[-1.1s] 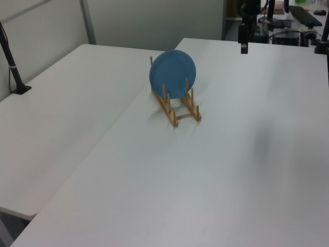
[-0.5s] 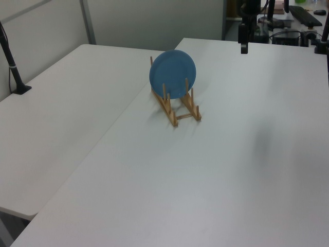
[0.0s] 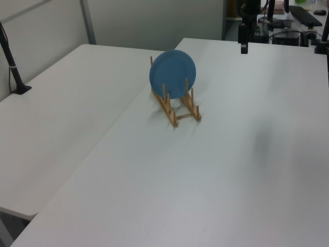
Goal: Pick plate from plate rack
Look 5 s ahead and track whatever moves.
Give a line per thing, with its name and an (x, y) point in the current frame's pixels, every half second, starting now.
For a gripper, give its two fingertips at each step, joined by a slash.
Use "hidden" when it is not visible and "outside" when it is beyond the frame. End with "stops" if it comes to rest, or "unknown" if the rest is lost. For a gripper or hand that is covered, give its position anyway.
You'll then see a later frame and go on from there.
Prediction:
gripper: (251, 42)/(244, 53) (250, 42)/(244, 53) (243, 37)/(236, 48) (217, 36)/(210, 48) (200, 45)/(194, 56) (195, 49)/(190, 56) (193, 48)/(188, 55) (191, 51)/(187, 58) (191, 54)/(187, 60) (190, 54)/(187, 58) (187, 56)/(186, 58)

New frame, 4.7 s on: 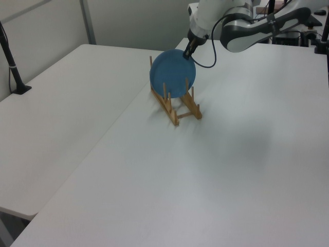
blue plate: (173, 74) (170, 71) (168, 62) (169, 49) (175, 55) (196, 78) (230, 99) (254, 115) (260, 127) (261, 131) (261, 131)
gripper: (188, 54)/(186, 58) (186, 55)/(186, 56) (185, 47)/(184, 48) (186, 28)/(185, 29) (191, 39)/(190, 39) (209, 61)/(209, 62) (231, 81)/(231, 82) (244, 100)/(245, 101) (248, 113)/(249, 113) (246, 109)/(250, 112) (238, 85)/(242, 92)

